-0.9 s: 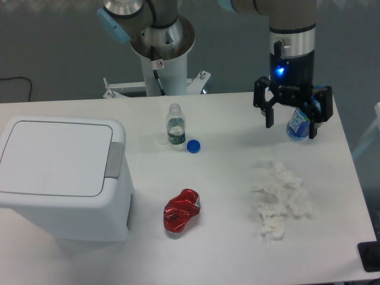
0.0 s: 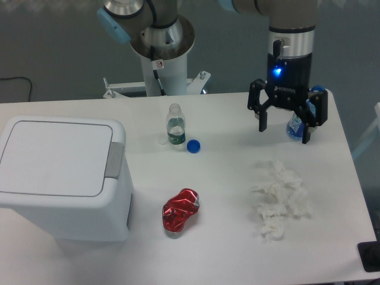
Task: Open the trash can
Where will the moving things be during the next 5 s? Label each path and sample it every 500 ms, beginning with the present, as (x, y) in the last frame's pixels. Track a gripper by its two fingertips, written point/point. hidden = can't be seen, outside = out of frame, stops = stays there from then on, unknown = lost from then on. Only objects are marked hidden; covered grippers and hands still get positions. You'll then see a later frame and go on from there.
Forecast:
gripper: (304, 142)/(264, 131) (299, 142)/(257, 133) (277, 149)/(231, 144) (229, 159)/(183, 154) (194, 162)/(147, 157) (167, 169)/(120, 160) (159, 174)/(114, 165) (157, 178)/(113, 169) (155, 179)/(111, 169) (156, 179)/(112, 169) (160, 179)/(116, 169)

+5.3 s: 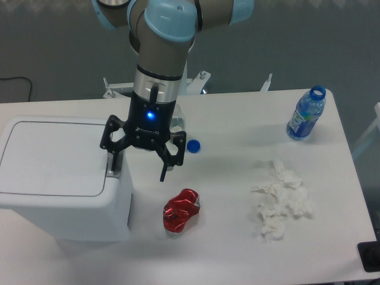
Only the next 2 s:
white trash can lid: (56, 159) (58, 158) (39, 150) (12, 144) (10, 150)
gripper: (161, 178)/(117, 169) (167, 178)/(122, 169) (166, 178)/(121, 169) (166, 177)/(122, 168) (184, 159)/(137, 150)

